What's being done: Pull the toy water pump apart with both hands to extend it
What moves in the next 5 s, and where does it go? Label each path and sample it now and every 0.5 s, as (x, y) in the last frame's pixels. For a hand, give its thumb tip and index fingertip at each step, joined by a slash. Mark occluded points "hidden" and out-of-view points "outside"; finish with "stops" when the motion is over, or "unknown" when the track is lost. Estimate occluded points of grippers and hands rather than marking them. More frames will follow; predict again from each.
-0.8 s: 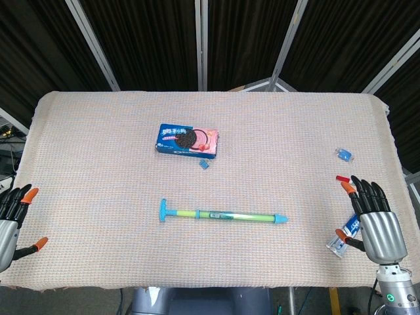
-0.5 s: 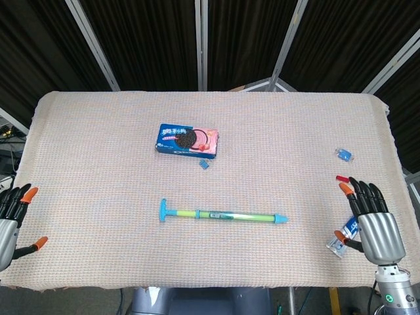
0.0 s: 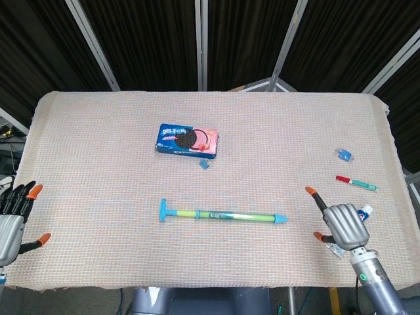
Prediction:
left robot hand: (49, 234)/(41, 186) (52, 232)/(47, 183) (53, 232)/(49, 184) (54, 232)/(51, 184) (63, 230)/(61, 183) (83, 225)/(87, 183) (138, 219)/(147, 193) (161, 220)/(169, 203) (166, 220)/(172, 208) (167, 221)/(171, 211) (165, 218)/(168, 209)
right robot hand: (314, 234)/(306, 188) (267, 233)/(258, 204) (251, 226)/(243, 205) (249, 226)/(244, 209) (250, 225)/(246, 212) (251, 224)/(247, 213) (249, 221)/(245, 211) (247, 220)/(244, 211) stops

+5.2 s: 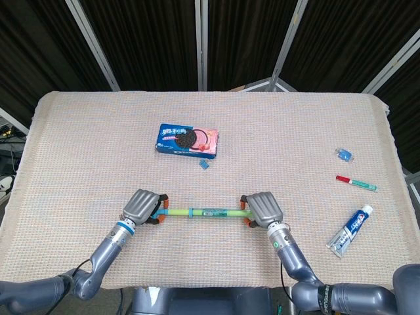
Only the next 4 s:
green and blue toy water pump: (216, 213) (214, 206) (213, 200) (213, 196) (213, 192) (214, 190) (213, 192) stops
left robot hand: (163, 216)/(166, 207) (153, 208)/(154, 199) (142, 204)/(142, 196) (132, 199)/(132, 192) (125, 197)/(125, 190) (122, 196)/(122, 188) (119, 197)/(121, 177) (102, 198)/(102, 155) (83, 195)/(77, 148)
right robot hand: (245, 219)/(243, 209) (251, 213)/(249, 203) (260, 207)/(259, 196) (270, 200)/(270, 190) (278, 196)/(278, 186) (282, 194)/(282, 184) (281, 198)/(280, 175) (290, 204)/(289, 159) (303, 204)/(305, 157)

